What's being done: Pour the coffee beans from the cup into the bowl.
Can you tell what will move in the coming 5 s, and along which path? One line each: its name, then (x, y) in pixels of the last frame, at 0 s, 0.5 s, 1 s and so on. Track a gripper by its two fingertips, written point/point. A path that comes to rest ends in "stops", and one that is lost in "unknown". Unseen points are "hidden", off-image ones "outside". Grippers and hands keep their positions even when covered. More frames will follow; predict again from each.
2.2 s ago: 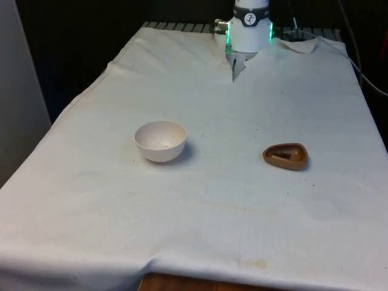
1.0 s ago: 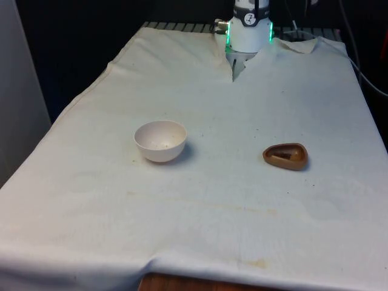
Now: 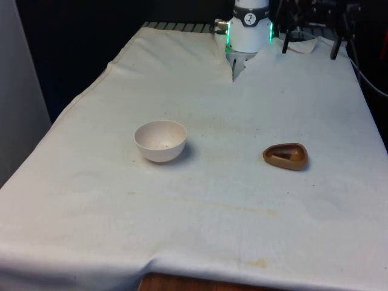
black robot gripper: (284, 53)/(333, 59) (284, 75)/(331, 82) (281, 94)/(327, 100) (281, 111)/(325, 118) (282, 125)/(326, 132) (287, 137)/(330, 144) (290, 143)/(332, 150) (291, 146)/(334, 152) (289, 152)/(332, 158) (286, 154)/(328, 160) (288, 156)/(321, 162)

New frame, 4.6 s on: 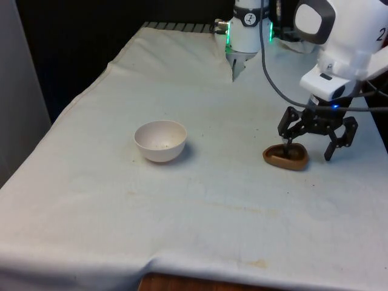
brown wooden cup: (286, 156) (286, 156) (285, 156) (285, 156) (284, 147) (283, 130) (282, 113) (270, 101) (250, 93) (222, 91) (194, 91)
dark coffee beans: (284, 157) (284, 157) (283, 157) (283, 157) (282, 148) (281, 131) (280, 114) (269, 102) (249, 94) (222, 92) (194, 91)
black robot gripper: (286, 154)/(327, 160) (289, 156)/(319, 162) (295, 158)/(310, 162) (298, 159)/(306, 162) (298, 150)/(307, 153) (298, 133)/(306, 137) (298, 116)/(306, 121) (286, 103)/(294, 110) (266, 95)/(274, 103) (238, 93)/(246, 101) (210, 92)/(217, 100)

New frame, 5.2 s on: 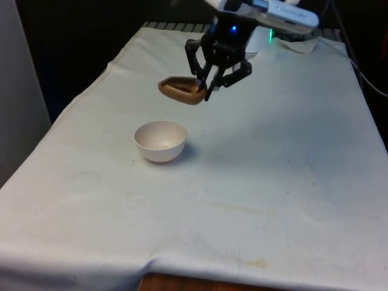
brown wooden cup: (183, 90) (161, 92) (158, 94) (155, 97) (153, 99) (153, 102) (155, 104) (159, 106) (162, 109) stops
dark coffee beans: (184, 91) (162, 92) (159, 94) (155, 97) (153, 99) (153, 102) (154, 103) (158, 106) (160, 108) stops
black robot gripper: (199, 92)/(206, 100) (176, 93)/(184, 101) (173, 94)/(181, 102) (169, 95)/(178, 102) (166, 96)/(176, 103) (165, 98)/(175, 105) (165, 97)/(176, 104) (168, 98)/(180, 104) stops

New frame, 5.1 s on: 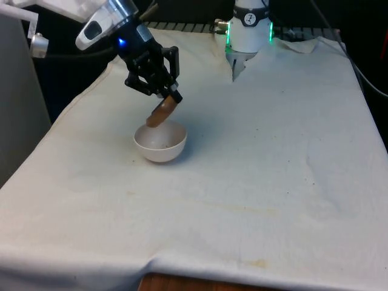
brown wooden cup: (162, 111) (161, 109) (159, 105) (162, 102) (165, 99) (166, 99) (169, 100) (169, 97) (161, 92) (158, 87) (161, 83)
dark coffee beans: (161, 110) hidden hidden hidden hidden hidden hidden (161, 147) stops
black robot gripper: (168, 98)/(180, 101) (165, 96)/(177, 98) (162, 89)/(175, 90) (164, 85)/(177, 86) (165, 82)/(178, 81) (166, 81)/(179, 80) (168, 82)/(181, 81) (166, 79)/(179, 78) (158, 73)/(171, 72) (153, 68)/(166, 66) (153, 64)/(167, 61)

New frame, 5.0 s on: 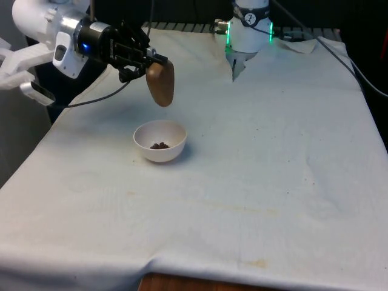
brown wooden cup: (161, 83) (174, 84) (183, 90) (191, 96) (198, 101) (205, 106) (210, 109) (210, 106) (209, 104) (207, 104) (204, 106)
black robot gripper: (153, 64)/(167, 61) (167, 65)/(180, 62) (178, 71)/(191, 69) (187, 77)/(199, 75) (196, 84)/(208, 81) (206, 90)/(217, 86) (211, 93)/(222, 89) (211, 90)/(222, 87) (211, 87)/(222, 85) (210, 89)/(221, 87) (207, 93)/(218, 92)

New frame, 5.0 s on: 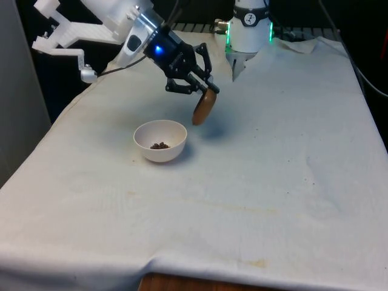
brown wooden cup: (204, 106) (199, 109) (194, 109) (190, 108) (188, 104) (186, 101) (186, 101) (185, 105) (182, 109) (179, 110) (175, 110)
black robot gripper: (207, 93)/(218, 92) (202, 96)/(213, 96) (197, 97)/(209, 97) (194, 96)/(206, 97) (192, 92)/(204, 95) (191, 90)/(203, 93) (192, 91)/(204, 95) (192, 96)/(203, 100) (191, 99)/(201, 104) (188, 101)/(198, 106) (185, 103)/(194, 108)

